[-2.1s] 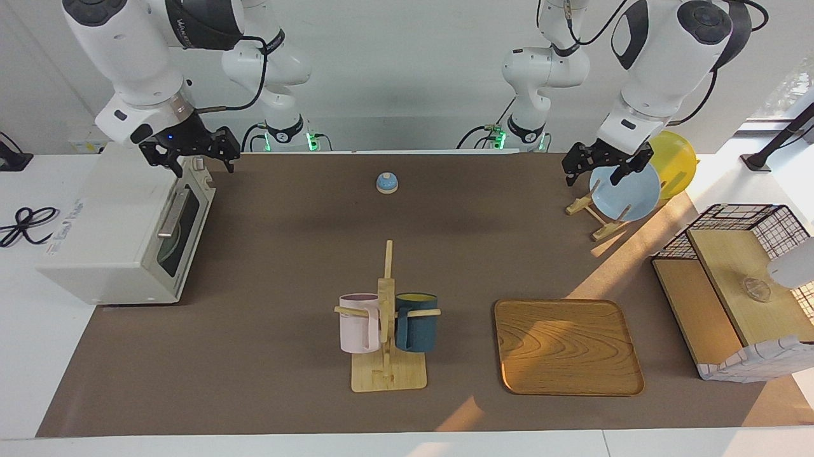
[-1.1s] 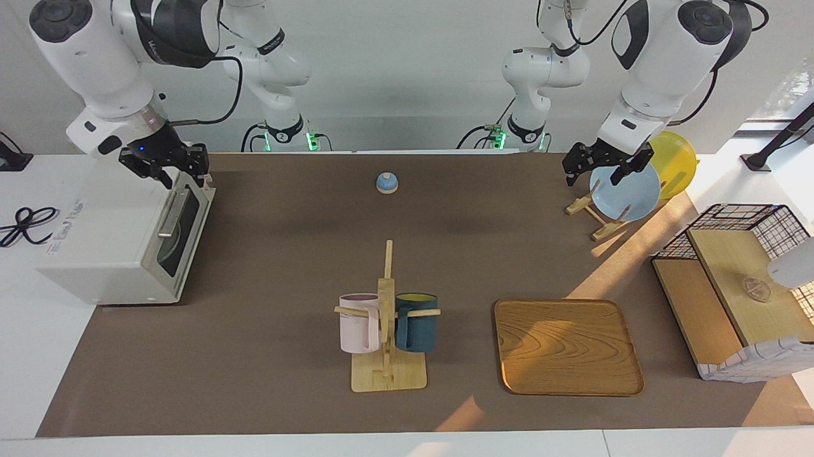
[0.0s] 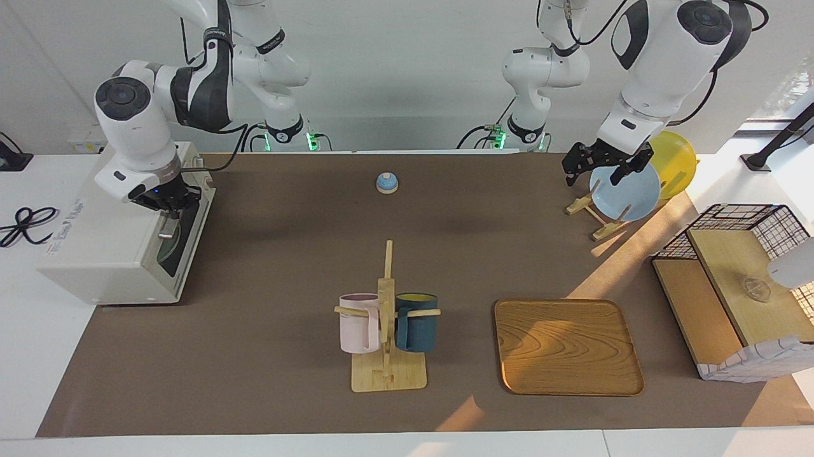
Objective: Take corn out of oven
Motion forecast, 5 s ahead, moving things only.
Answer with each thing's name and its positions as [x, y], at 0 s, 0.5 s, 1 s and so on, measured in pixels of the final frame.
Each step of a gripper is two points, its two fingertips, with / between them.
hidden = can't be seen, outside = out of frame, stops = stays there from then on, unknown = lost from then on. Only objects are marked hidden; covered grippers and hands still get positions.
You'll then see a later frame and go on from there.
toaster oven door: [182, 232] [195, 232] [217, 240] [224, 250] stops
light green plate: hidden [152, 239] [170, 239] [178, 241] [179, 241] [179, 241] [180, 242] [194, 243] [279, 232] [362, 239] [382, 241]
yellow corn cob: hidden [152, 236] [169, 237] [177, 240] [178, 240] [178, 240] [180, 240] [197, 240] [271, 233] [360, 236] [370, 239]
robot's right gripper: [175, 215]/[175, 215] [201, 221]/[201, 221] [250, 246]/[250, 246] [261, 257]/[262, 257] [290, 251]/[290, 251] [219, 232]/[248, 233] [209, 241]/[231, 239] [228, 236]/[230, 235] [317, 222]/[318, 222] [396, 239]/[397, 239] [411, 241]/[419, 242]

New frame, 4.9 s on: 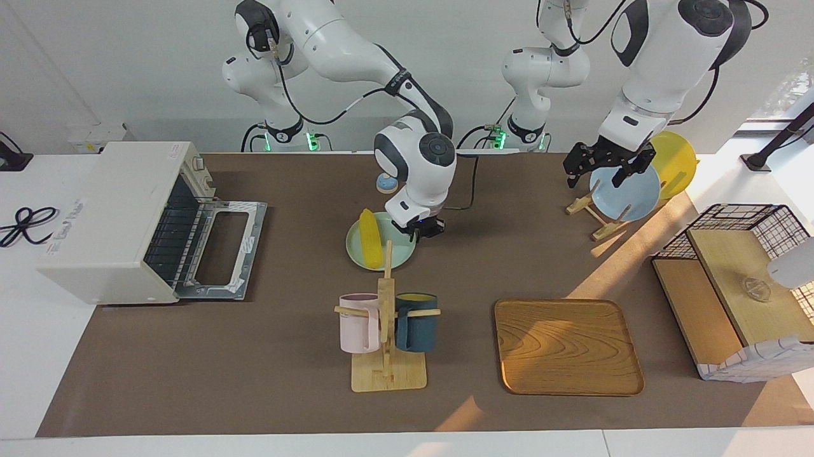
toaster oven door: [224, 250] [224, 250] [224, 250] [224, 250] [217, 243] [184, 232] stops
yellow corn cob: [370, 239] [372, 240] [373, 240] [373, 240] [375, 240] [375, 240] [375, 240] [387, 246] [471, 278] [550, 310] [567, 339]
robot's left gripper: [574, 185]/[615, 184] [569, 186]/[611, 186] [505, 205]/[545, 207] [402, 227]/[438, 230] [367, 244]/[400, 248] [363, 243]/[395, 248] [362, 245]/[392, 248] [372, 250]/[390, 252] [464, 268]/[484, 267] [543, 320]/[564, 319] [559, 347]/[580, 346]
robot's right gripper: [412, 241]/[416, 242] [357, 245]/[368, 246] [284, 257]/[285, 257] [260, 257]/[260, 257] [250, 248]/[250, 248] [182, 217]/[182, 217] [170, 179]/[198, 178] [173, 173]/[220, 169] [188, 172]/[235, 167] stops

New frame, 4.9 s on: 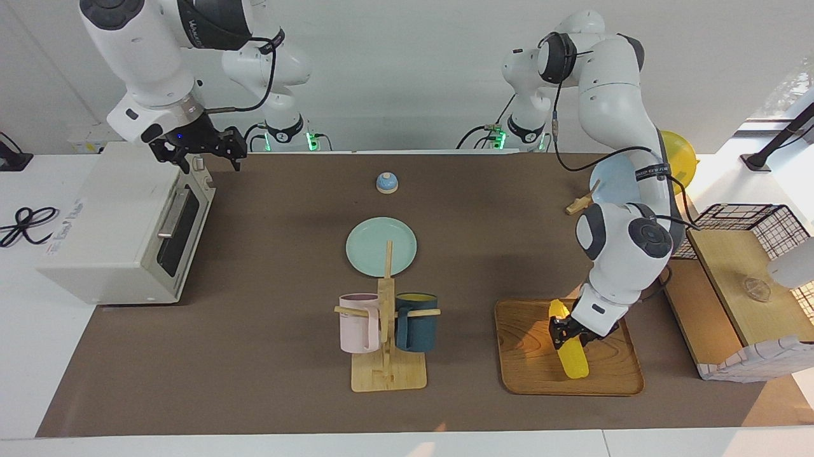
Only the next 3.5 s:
robot's left gripper: [560, 347]/[580, 346] [556, 345]/[583, 344] [581, 293]/[620, 291] [594, 207]/[637, 206] [580, 179]/[619, 178] [585, 180]/[626, 179] stops

